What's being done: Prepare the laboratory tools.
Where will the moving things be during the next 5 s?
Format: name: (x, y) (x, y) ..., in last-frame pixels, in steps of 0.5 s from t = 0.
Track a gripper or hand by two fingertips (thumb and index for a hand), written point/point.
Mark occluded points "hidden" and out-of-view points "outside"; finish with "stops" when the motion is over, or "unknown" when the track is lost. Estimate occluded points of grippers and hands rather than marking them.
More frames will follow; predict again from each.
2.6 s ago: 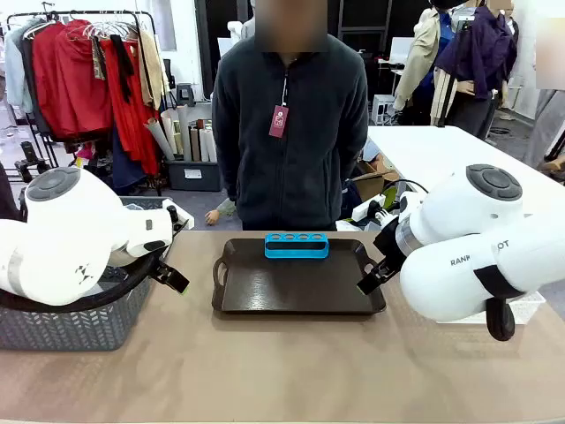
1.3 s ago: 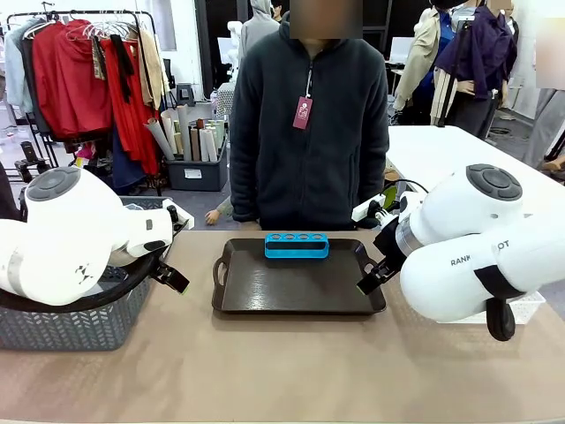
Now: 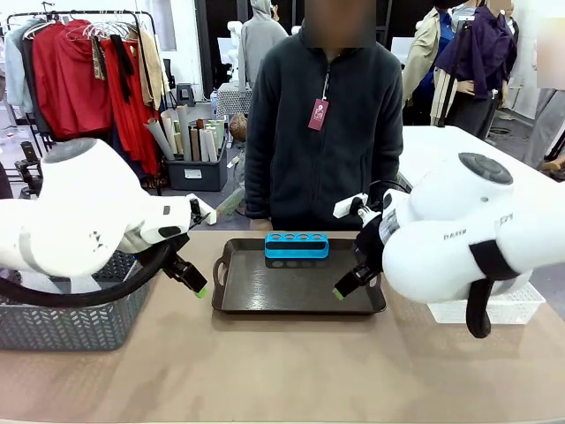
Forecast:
hand on the right: outside outside outside outside outside outside outside outside (383, 238)/(390, 247) (418, 245)/(427, 253) (463, 254)/(474, 260)
robot's left gripper: (202, 294)/(176, 275) (200, 263)/(179, 245) (193, 250)/(171, 232) (194, 252)/(172, 234) (205, 208)/(183, 193) (226, 168)/(206, 150) (230, 152)/(211, 135) (220, 141)/(199, 125) (219, 132)/(197, 116) stops
robot's right gripper: (357, 269)/(329, 286) (358, 239)/(331, 253) (367, 223)/(339, 235) (366, 224)/(339, 237) (354, 196)/(329, 206) (380, 137)/(361, 147) (398, 130)/(380, 142) (406, 123)/(387, 137) (413, 101)/(394, 115) stops

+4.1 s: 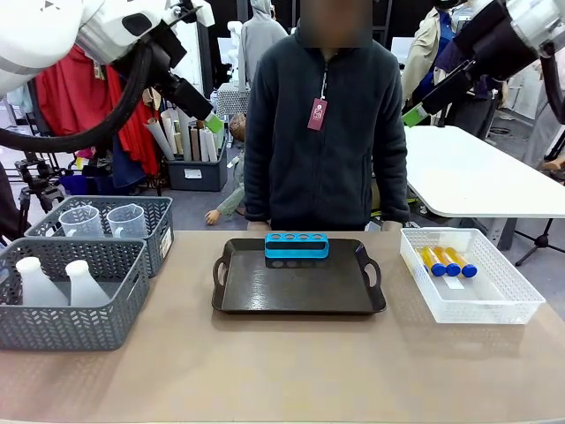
blue-capped test tube with yellow liquid: (460, 261) (460, 261) (460, 261) (463, 261) (464, 226) (358, 120) (334, 66) hidden hidden hidden (325, 19)
hand on the left: (267, 238)/(260, 247) (267, 237)/(260, 247) (266, 237)/(260, 246) (265, 236)/(259, 246) (263, 237)/(257, 246) (261, 238)/(255, 248) (260, 240)/(254, 249) (258, 241)/(252, 251) stops
hand on the right: (383, 238)/(390, 247) (427, 246)/(437, 254) (463, 256)/(475, 262) (463, 267)/(479, 273) (459, 224)/(478, 223) (365, 109)/(363, 95) (343, 51)/(336, 39) outside outside outside outside
robot's left gripper: (218, 130)/(197, 114) (220, 131)/(198, 115) (220, 131)/(198, 115) (213, 135)/(190, 119) (157, 147)/(128, 130) (83, 173)/(49, 159) (72, 180)/(36, 167) (72, 185)/(38, 172) (51, 213)/(17, 204) (39, 239)/(4, 231) (42, 258)/(6, 253)

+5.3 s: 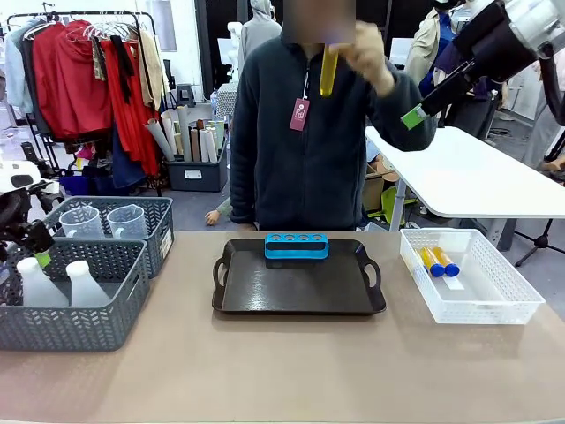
blue-capped test tube with yellow liquid: (329, 67) (326, 181) (323, 213) (321, 226) (319, 236) stops
blue-capped test tube with orange liquid: (446, 261) (446, 261) (446, 261) (446, 261) (446, 260) (448, 258) (450, 256) (440, 238) (383, 158) (325, 78) (302, 34)
translucent white conical flask: (41, 288) (41, 288) (42, 286) (43, 284) (46, 273) (55, 227) (64, 180) (80, 145) (124, 153) (168, 161) (209, 179)
hand on the left: (254, 240)/(248, 250) (256, 240)/(250, 249) (261, 239)/(255, 249) (266, 238)/(260, 248) (269, 238)/(263, 247) (266, 237)/(260, 247) (263, 237)/(257, 247) (260, 237)/(254, 247) (257, 239)/(251, 249) (254, 240)/(248, 250) outside
hand on the right: (336, 50)/(329, 39) (334, 168)/(327, 160) (337, 198)/(333, 191) (341, 207)/(340, 199) (351, 217)/(354, 209) (387, 231)/(395, 228) (422, 245)/(436, 246) (439, 239)/(456, 242) (385, 151)/(390, 150) (331, 63)/(325, 57) outside
robot's left gripper: (44, 264)/(6, 260) (47, 273)/(9, 270) (43, 276)/(19, 273) (40, 276)/(23, 275) (46, 261)/(29, 259) (45, 202)/(28, 198) (69, 140)/(52, 134) (70, 128)/(53, 121) (77, 126)/(61, 117) (154, 132)/(142, 121) (228, 179)/(220, 168)

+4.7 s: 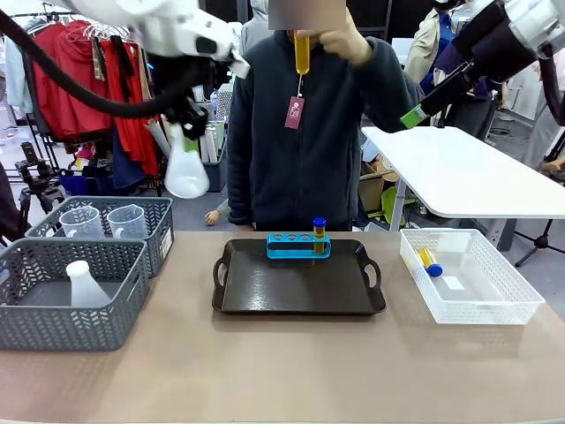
blue-capped test tube with orange liquid: (302, 46) (303, 26) (304, 5) (306, 3) hidden hidden hidden (298, 12) (287, 57) (293, 143) (302, 208)
translucent white conical flask: (186, 164) (224, 188) (262, 212) (272, 222) (299, 242) (313, 254) (319, 260) stops
hand on the right: (310, 28)/(298, 20) outside outside outside outside outside outside (307, 4)/(297, 2) (293, 36)/(282, 26) (300, 129)/(290, 120) (308, 194)/(302, 192)
robot's left gripper: (189, 149)/(178, 139) (247, 194)/(240, 183) (266, 201)/(260, 191) (276, 207)/(269, 197) (304, 232)/(299, 223) (315, 244)/(312, 235) (321, 251)/(318, 241) (322, 255)/(319, 245) (324, 253)/(320, 237) (327, 245)/(321, 223) (311, 225)/(303, 203)

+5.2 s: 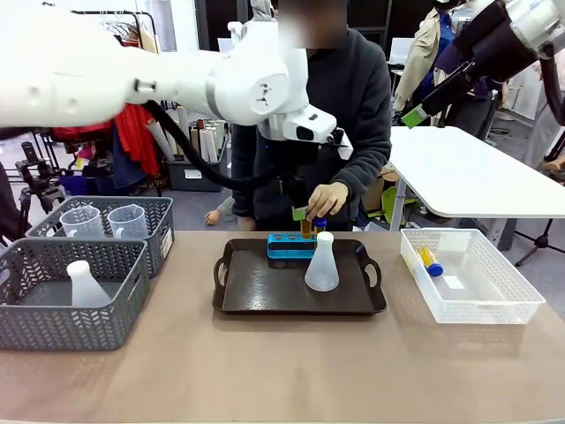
blue-capped test tube with yellow liquid: (430, 261) (430, 261) (430, 261) (430, 261) (432, 260) (432, 238) (382, 159) (309, 69) (300, 29) hidden hidden
hand on the left: (255, 236)/(249, 246) (260, 235)/(254, 245) (267, 236)/(261, 246) (267, 238)/(260, 248) (262, 237)/(256, 247) (259, 236)/(252, 245) (258, 239)/(252, 249) (255, 241)/(249, 251) (253, 242)/(246, 252) stops
hand on the right: (309, 209)/(305, 211) (322, 218)/(316, 221) (368, 226)/(374, 234) (381, 225)/(386, 234) (431, 252)/(444, 259) (427, 239)/(442, 246) (379, 142)/(388, 144) (316, 47)/(304, 42) (310, 13)/(298, 12) outside outside
robot's left gripper: (298, 219)/(288, 196) (258, 183)/(242, 157) (195, 154)/(169, 127) (187, 154)/(160, 128) (175, 145)/(142, 123) (140, 134)/(98, 124) (120, 161)/(80, 157) (120, 179)/(84, 174) (121, 180)/(86, 175) (118, 203)/(85, 197) (120, 222)/(90, 218)

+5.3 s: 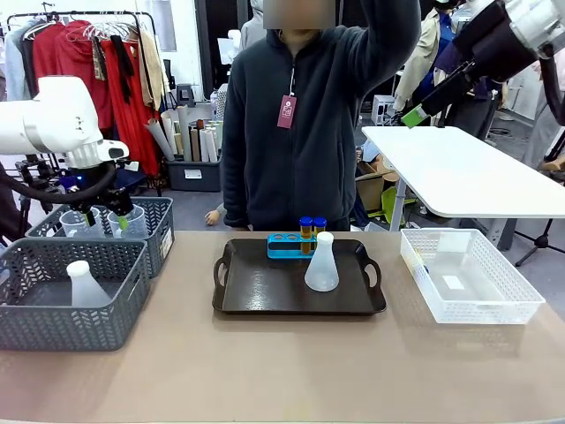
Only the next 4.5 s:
blue-capped test tube with yellow liquid: hidden hidden hidden (287, 169) (289, 197) (291, 225) (292, 236) stops
blue-capped test tube with yellow liquid: (419, 261) (419, 261) (419, 261) (419, 261) (419, 261) (419, 261) (419, 261) (420, 261) (427, 258) (403, 196)
clear plastic measuring cup: (128, 226) (128, 226) (128, 226) (128, 226) (123, 194) (118, 163) (118, 132) (120, 109) (123, 112) (162, 132)
hand on the left: (249, 243)/(243, 253) (250, 241)/(244, 251) (252, 240)/(246, 250) (253, 238)/(247, 248) (260, 237)/(254, 246) (267, 235)/(260, 245) (269, 233)/(263, 243) (268, 231)/(262, 241) (261, 228)/(255, 236) (255, 232)/(249, 241)
hand on the right: outside outside outside (291, 152)/(282, 150) (299, 167)/(295, 169) (306, 181)/(309, 188) (358, 218)/(367, 226) (422, 259)/(436, 268) (424, 258)/(440, 269) (398, 186)/(414, 191)
robot's left gripper: (123, 229)/(94, 226) (127, 237)/(100, 233) (129, 239)/(108, 236) (123, 240)/(115, 239) (119, 232)/(115, 232) (102, 181)/(97, 180) (95, 133)/(91, 130) (93, 112)/(88, 109) (97, 115)/(93, 113) (137, 133)/(134, 130)

